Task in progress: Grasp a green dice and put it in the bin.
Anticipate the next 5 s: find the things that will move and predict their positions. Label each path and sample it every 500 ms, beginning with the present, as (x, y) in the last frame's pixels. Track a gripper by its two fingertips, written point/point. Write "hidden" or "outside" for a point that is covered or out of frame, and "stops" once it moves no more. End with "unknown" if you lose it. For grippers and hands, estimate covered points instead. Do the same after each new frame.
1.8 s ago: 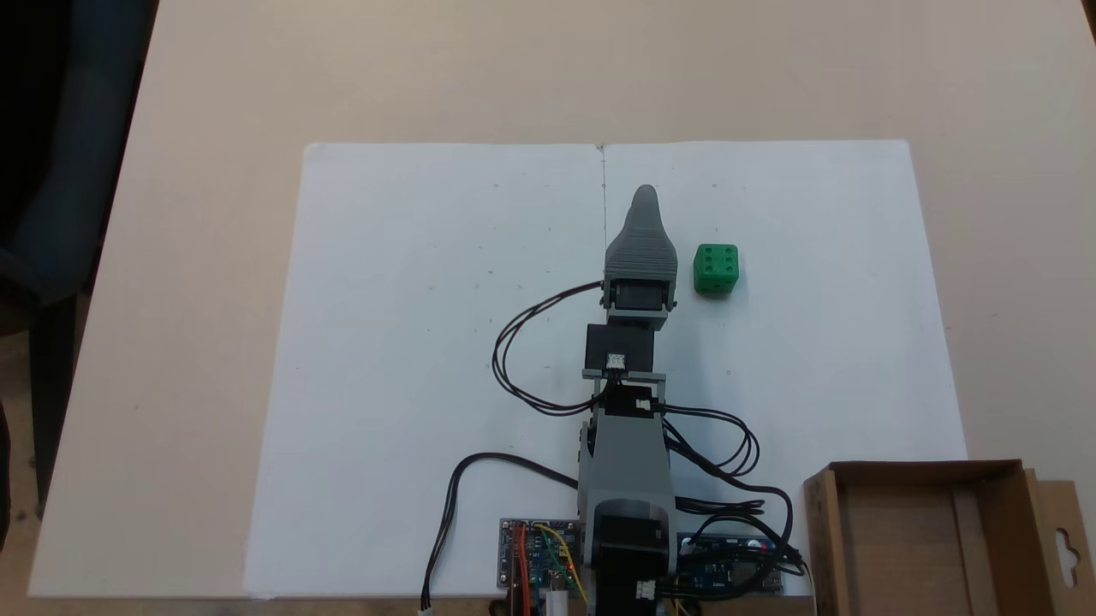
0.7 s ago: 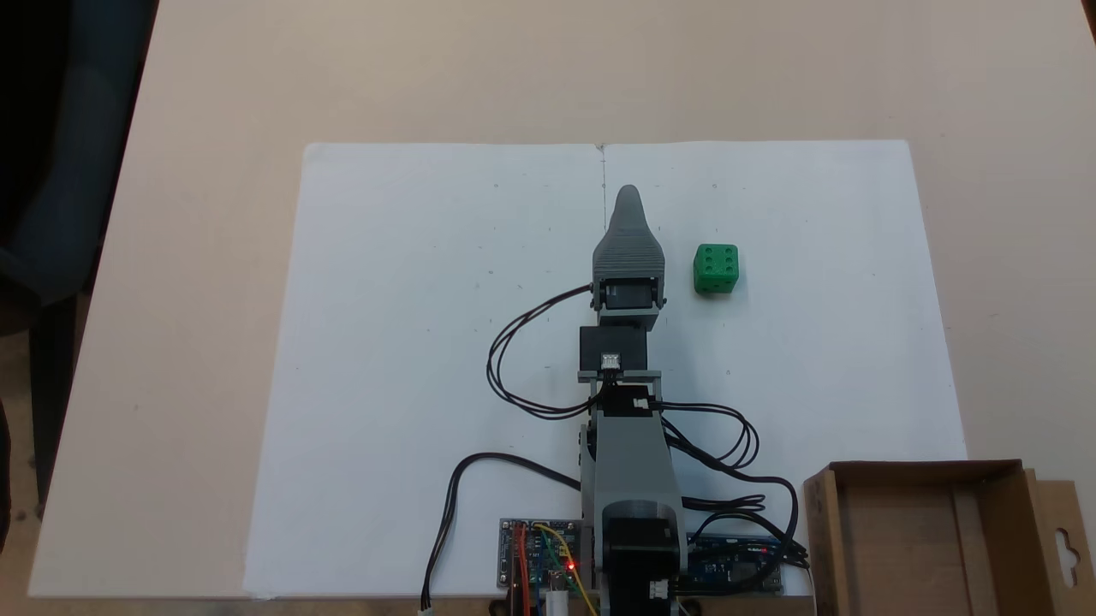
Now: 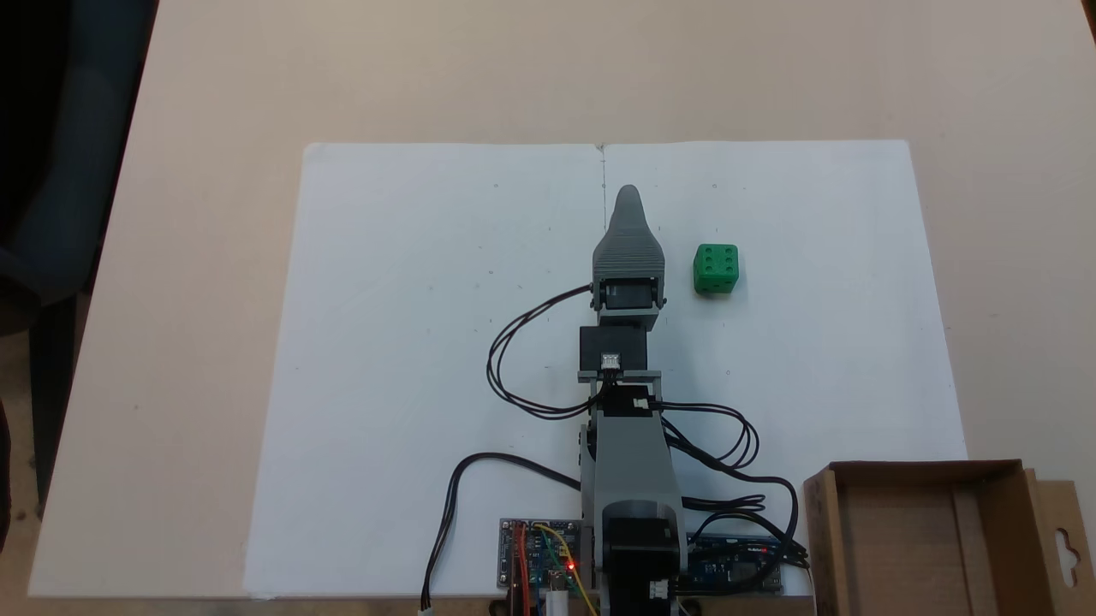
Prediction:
gripper: (631, 208)/(624, 203) (631, 207)/(624, 203) (625, 136)/(619, 171) (638, 98)/(631, 154) (674, 126)/(662, 188) (706, 103)/(683, 161) (735, 149)/(700, 196) (763, 170)/(723, 213) (762, 172)/(723, 213) (763, 179)/(722, 217) (776, 179)/(733, 213)

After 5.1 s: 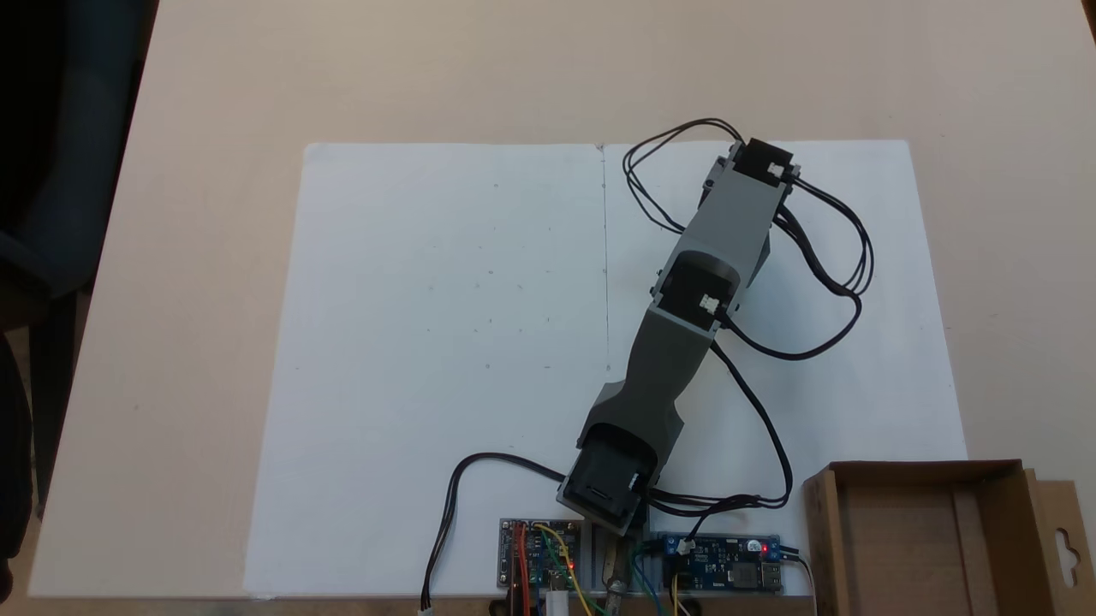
gripper: (782, 179)/(738, 213) (784, 179)/(740, 213) (778, 186)/(739, 216) (767, 190)/(744, 208) (942, 158)/(912, 184) outside (1080, 538)/(1032, 528) outside/(1035, 520) outside/(1060, 218) (732, 24)/(720, 88) (600, 100)/(603, 149)

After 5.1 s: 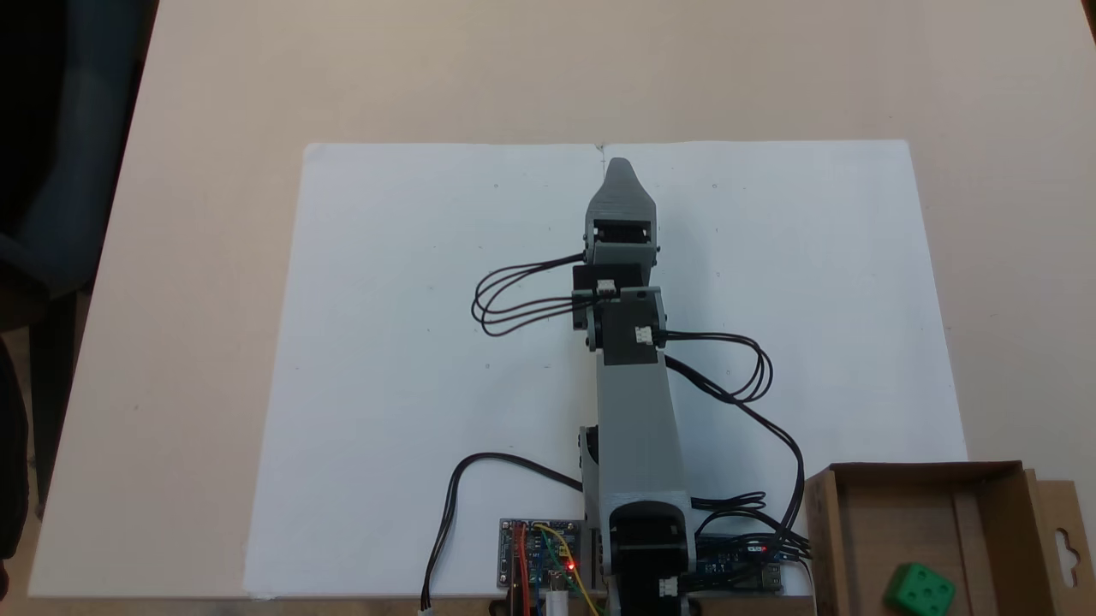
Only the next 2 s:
gripper: (601, 102)/(604, 149) (609, 161)/(607, 198) (621, 194)/(611, 218) (633, 196)/(620, 204) (644, 214)/(630, 204)

